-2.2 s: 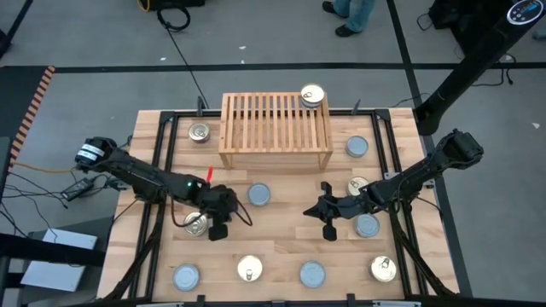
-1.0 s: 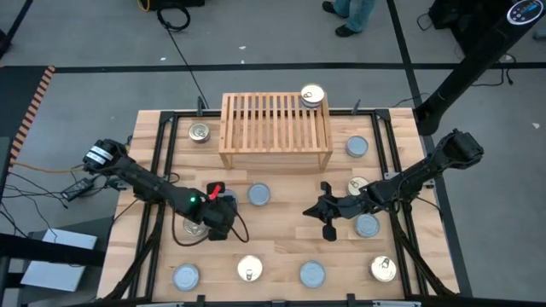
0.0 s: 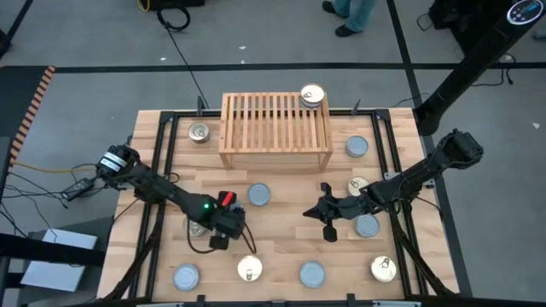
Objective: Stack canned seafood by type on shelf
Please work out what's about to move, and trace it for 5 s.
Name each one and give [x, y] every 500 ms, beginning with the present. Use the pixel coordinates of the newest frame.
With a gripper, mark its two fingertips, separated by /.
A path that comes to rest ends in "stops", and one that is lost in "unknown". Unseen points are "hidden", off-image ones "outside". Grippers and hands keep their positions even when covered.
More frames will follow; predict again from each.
blue-lidded seafood can: [231, 208] [236, 214] [240, 220] [246, 225] [259, 228] [271, 231] [276, 232] [275, 231] [274, 230] [271, 233] [269, 235]
robot's left gripper: [233, 223]/[233, 223] [240, 232]/[240, 232] [228, 211]/[228, 211] [234, 222]/[234, 222] [250, 225]/[250, 225] [265, 220]/[265, 220] [272, 215]/[272, 215] [273, 219]/[273, 219] [272, 220]/[272, 220] [273, 227]/[273, 227] [271, 224]/[271, 225]
robot's right gripper: [304, 215]/[304, 215] [304, 215]/[304, 215] [304, 217]/[304, 217] [305, 227]/[305, 227] [291, 235]/[291, 235] [291, 237]/[291, 237] [287, 244]/[286, 244] [284, 239]/[284, 239] [281, 236]/[281, 236] [280, 229]/[280, 228] [280, 229]/[280, 229]

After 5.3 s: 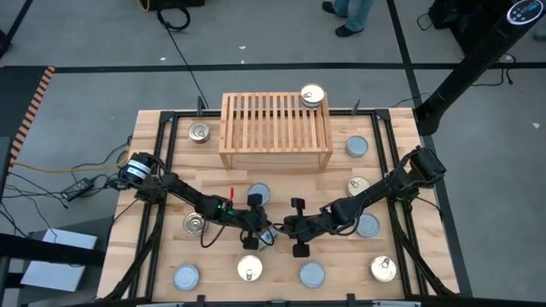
robot's left gripper: [271, 224]/[271, 224] [269, 218]/[269, 218] [265, 213]/[265, 213] [260, 213]/[260, 217] [258, 220]/[258, 231] [257, 229]/[259, 245] [259, 227]/[263, 244] [261, 229]/[265, 246] [251, 223]/[255, 239] [257, 225]/[261, 242] [262, 221]/[267, 237]
robot's right gripper: [281, 229]/[281, 229] [282, 229]/[282, 229] [285, 230]/[285, 230] [291, 230]/[291, 229] [293, 230]/[293, 229] [292, 224]/[292, 224] stops

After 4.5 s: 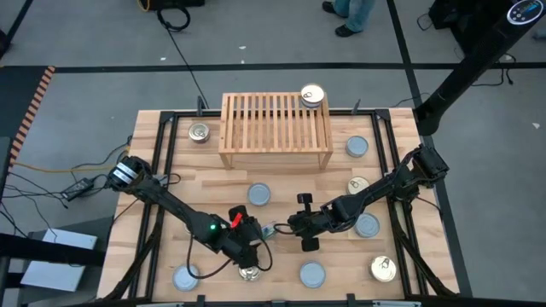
blue-lidded seafood can: [266, 231] [270, 229] [273, 228] [272, 228] [268, 224] [259, 201] [248, 168] [239, 131] hidden hidden hidden
robot's left gripper: [257, 225]/[261, 242] [262, 221]/[267, 237] [267, 219]/[272, 235] [269, 220]/[274, 234] [268, 222]/[269, 231] [250, 194]/[252, 202] [242, 162]/[245, 171] [238, 126]/[241, 134] [235, 95]/[238, 104] stops

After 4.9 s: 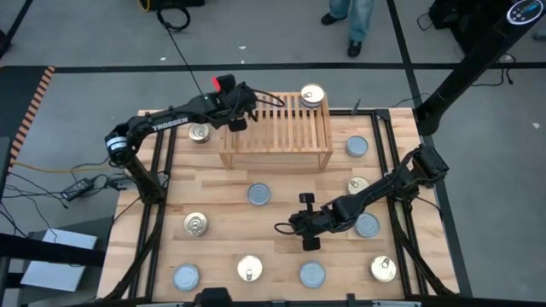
robot's left gripper: [236, 94]/[238, 102] [235, 94]/[238, 107] [236, 99]/[238, 112] [237, 101]/[239, 111] [242, 105]/[242, 105] [240, 100]/[240, 100] [236, 101]/[236, 102] [240, 102]/[240, 102] [239, 100]/[239, 101] [244, 98]/[245, 98] [270, 116]/[270, 116]

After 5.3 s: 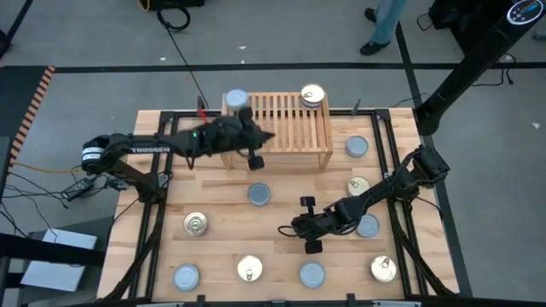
gold pull-tab can: [382, 269] [382, 269] [382, 269] [382, 269] [382, 269] [382, 269] [382, 269] [371, 265] hidden hidden hidden
robot's left gripper: [275, 137]/[275, 137] [272, 176]/[272, 177] [270, 193]/[270, 193] stops
robot's right gripper: [295, 226]/[295, 226] [310, 241]/[310, 240] [348, 261]/[348, 260] [373, 261]/[373, 261] [377, 272]/[377, 272] [357, 260]/[357, 260] [377, 269]/[377, 269] [363, 258]/[363, 258] [329, 234]/[329, 234] [309, 223]/[309, 222] [312, 227]/[312, 226]

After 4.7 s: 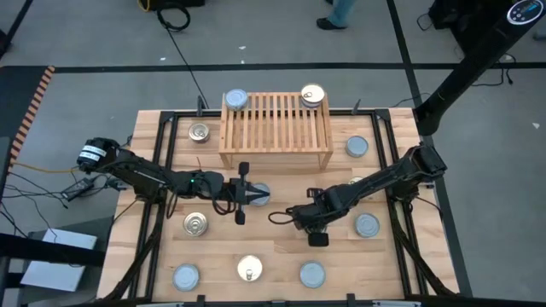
robot's right gripper: [310, 223]/[310, 222] [312, 230]/[312, 230] [315, 230]/[315, 230] [309, 228]/[309, 228] [299, 222]/[299, 220] [303, 229]/[303, 225] stops

